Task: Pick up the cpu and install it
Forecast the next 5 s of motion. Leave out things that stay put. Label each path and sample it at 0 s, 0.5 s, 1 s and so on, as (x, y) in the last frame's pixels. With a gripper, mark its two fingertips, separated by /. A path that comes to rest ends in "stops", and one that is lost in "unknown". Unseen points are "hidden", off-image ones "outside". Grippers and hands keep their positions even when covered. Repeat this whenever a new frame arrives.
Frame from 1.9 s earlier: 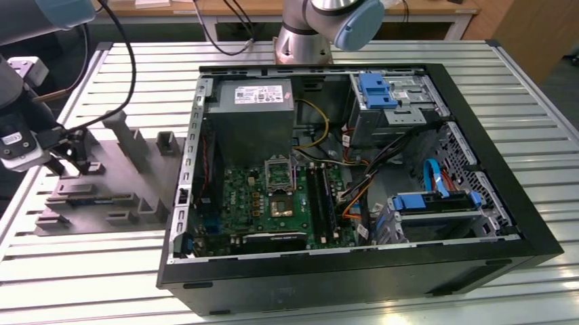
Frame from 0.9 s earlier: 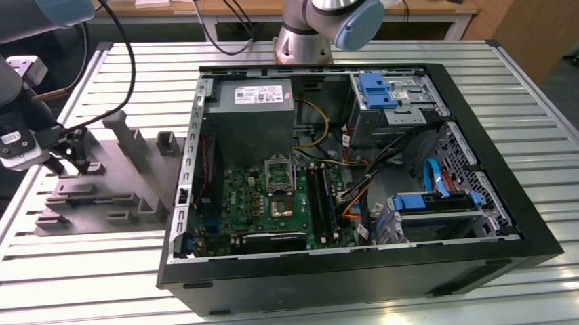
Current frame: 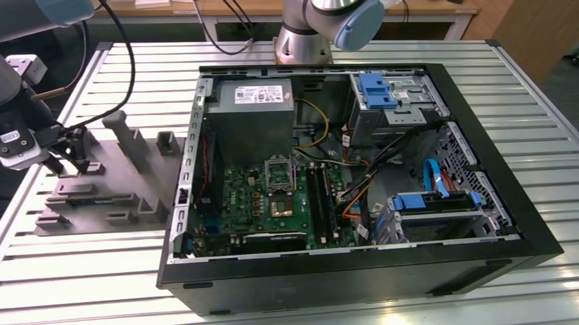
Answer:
thin square CPU chip: (68, 176) (67, 175) (66, 174) (65, 173) (63, 172) (61, 170) (60, 168) (58, 167) stops
gripper: (86, 177)/(64, 179) (85, 176)/(63, 178) (84, 176)/(62, 177) (83, 174)/(61, 176) (82, 173)/(59, 174) (80, 171)/(58, 173) (79, 170)/(56, 171) (77, 168)/(54, 170) stops

